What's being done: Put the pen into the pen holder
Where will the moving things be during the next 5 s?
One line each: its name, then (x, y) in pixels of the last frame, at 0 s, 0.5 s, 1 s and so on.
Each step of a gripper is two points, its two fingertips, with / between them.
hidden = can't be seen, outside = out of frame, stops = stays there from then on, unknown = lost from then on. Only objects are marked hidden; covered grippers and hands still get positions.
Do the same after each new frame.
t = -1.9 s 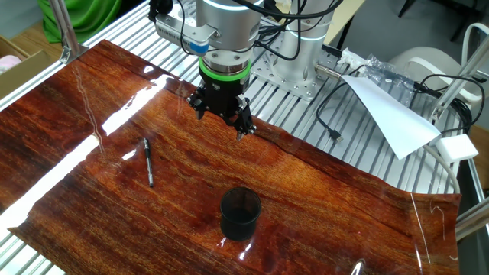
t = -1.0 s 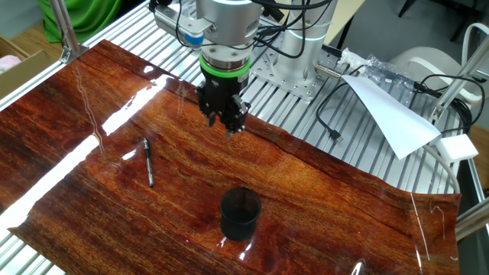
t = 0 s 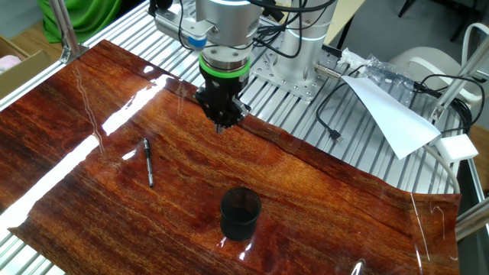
black two-finger gripper: (218, 132)/(222, 134) (208, 128)/(212, 130) (200, 125)/(203, 127) (184, 124)/(188, 125) (166, 119)/(170, 120) (148, 114)/(152, 116) (141, 118)/(145, 119) (141, 127)/(145, 128) (142, 136)/(146, 138) (142, 140)/(146, 142) (142, 141)/(146, 142)

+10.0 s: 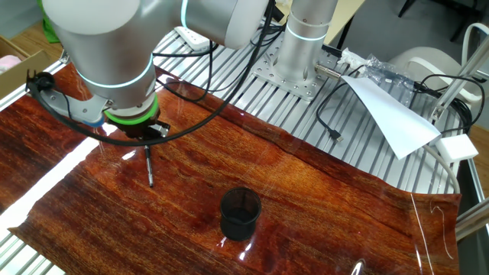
black two-finger gripper: (146, 142)/(150, 144) (146, 141)/(150, 143) (143, 141)/(154, 144) (138, 140)/(155, 147) (134, 144)/(152, 151) (138, 149)/(155, 155) (135, 157)/(152, 163) (137, 161)/(154, 167) (140, 166)/(156, 172) (142, 170)/(159, 175) (143, 172)/(160, 177)

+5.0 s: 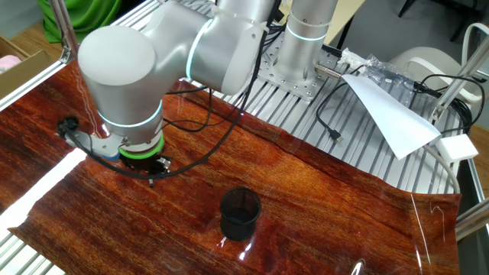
black pen: (148, 163) (148, 163) (149, 163) (151, 163) (154, 162) (155, 162) (157, 161) (163, 154) (170, 143) (174, 135) (171, 131)
black two-finger gripper: (143, 172)/(160, 177) (145, 175)/(161, 180) (147, 175)/(160, 180) (148, 175)/(157, 178) (149, 174)/(154, 175) (149, 173)/(154, 175) (150, 172)/(154, 174) (155, 165)/(160, 167) (161, 155)/(165, 157) (163, 148)/(168, 150) (160, 145)/(164, 148)

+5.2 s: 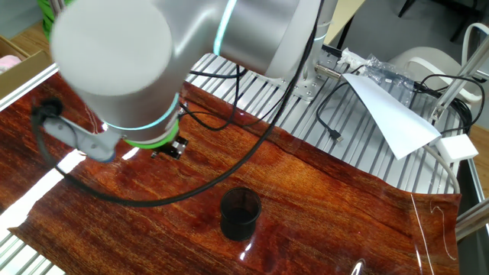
black pen: (169, 130) (162, 130) (151, 125) (153, 123) (153, 124) (153, 125) (153, 126) (154, 125) (154, 125) (153, 126) (159, 126)
black two-finger gripper: (157, 144)/(162, 147) (150, 144)/(154, 147) (138, 139)/(142, 142) (139, 137)/(144, 141) (139, 138)/(144, 141) (139, 138)/(144, 142) (139, 138)/(144, 142) (140, 138)/(144, 142) (140, 138)/(144, 142) (139, 139)/(143, 142) (144, 139)/(149, 143)

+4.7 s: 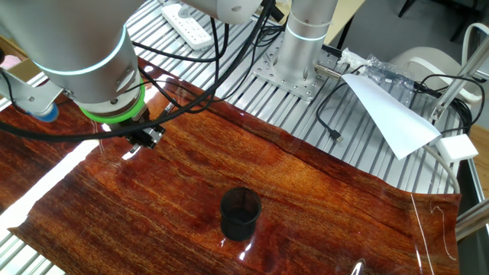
black pen: (153, 126) (163, 127) (186, 129) (213, 137) (221, 152) (228, 164) (232, 166) (232, 167) (230, 174) (227, 180) (225, 183)
black two-finger gripper: (139, 139)/(143, 142) (148, 140)/(152, 143) (172, 142)/(177, 145) (200, 150)/(205, 153) (208, 165)/(212, 168) (215, 177)/(220, 180) (219, 178)/(223, 181) (219, 179)/(223, 182) (216, 185)/(221, 188) (213, 191)/(218, 195) (212, 194)/(215, 198)

